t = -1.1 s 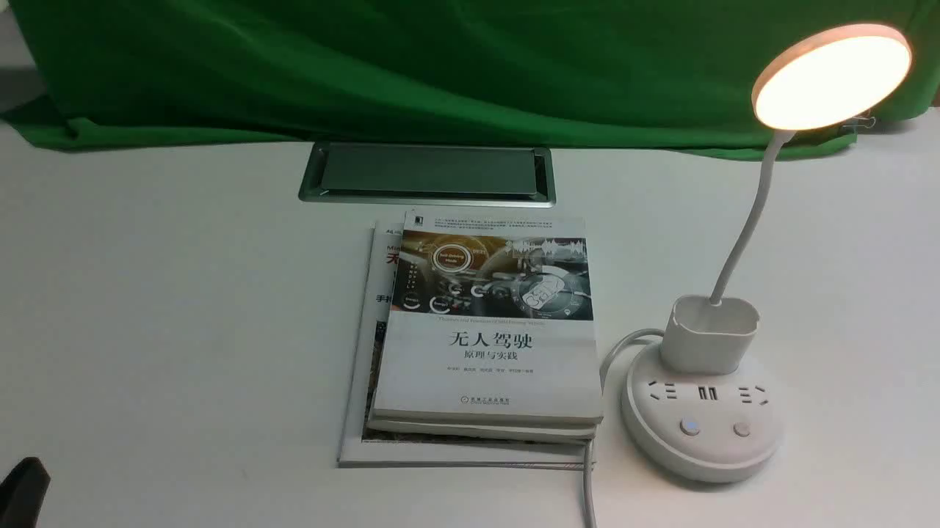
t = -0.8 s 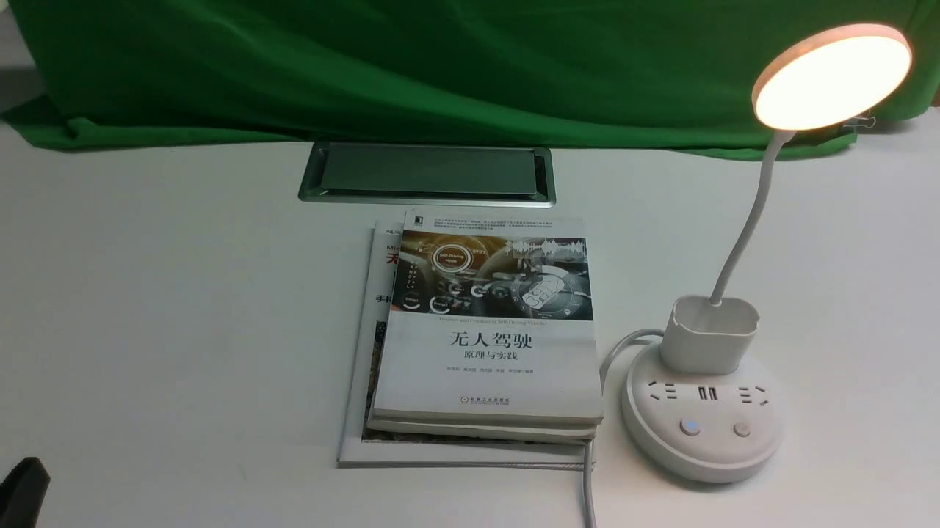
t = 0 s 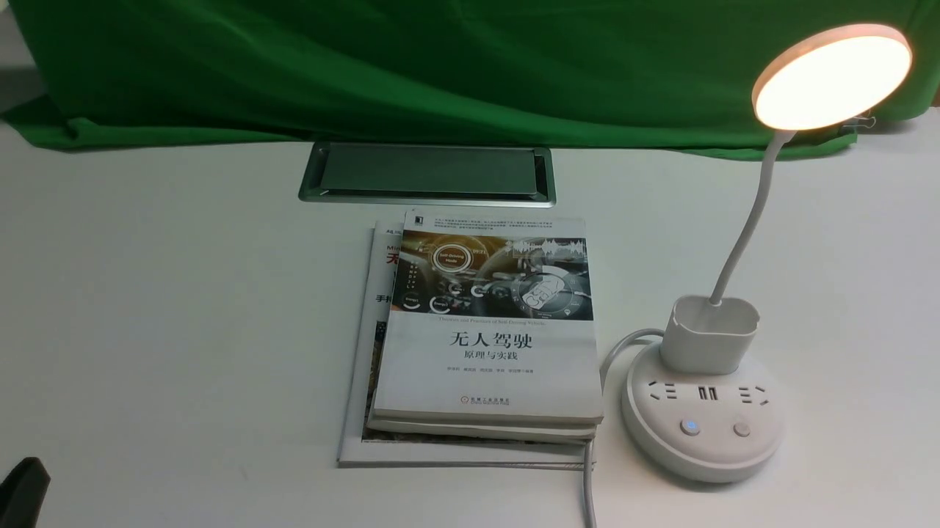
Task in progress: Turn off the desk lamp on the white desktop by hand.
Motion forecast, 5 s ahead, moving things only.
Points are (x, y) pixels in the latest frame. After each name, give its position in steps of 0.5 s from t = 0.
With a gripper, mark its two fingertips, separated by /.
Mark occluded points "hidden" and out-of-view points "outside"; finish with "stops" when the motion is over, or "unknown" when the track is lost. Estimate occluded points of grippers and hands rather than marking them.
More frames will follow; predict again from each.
robot's right gripper: outside outside outside (906, 474)/(911, 473) (757, 446)/(760, 446) (741, 425)/(744, 425) (737, 422)/(740, 422) (739, 414)/(742, 413) (743, 413)/(746, 412) (740, 427)/(743, 427) (764, 405)/(767, 404)

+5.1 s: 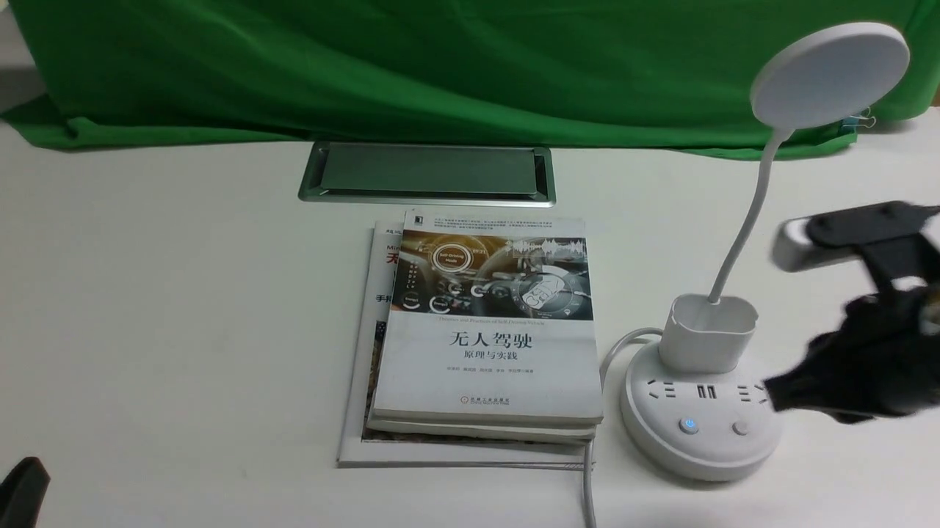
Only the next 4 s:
robot's right gripper: (788, 397)/(791, 396) (882, 418)/(885, 417) outside outside stops

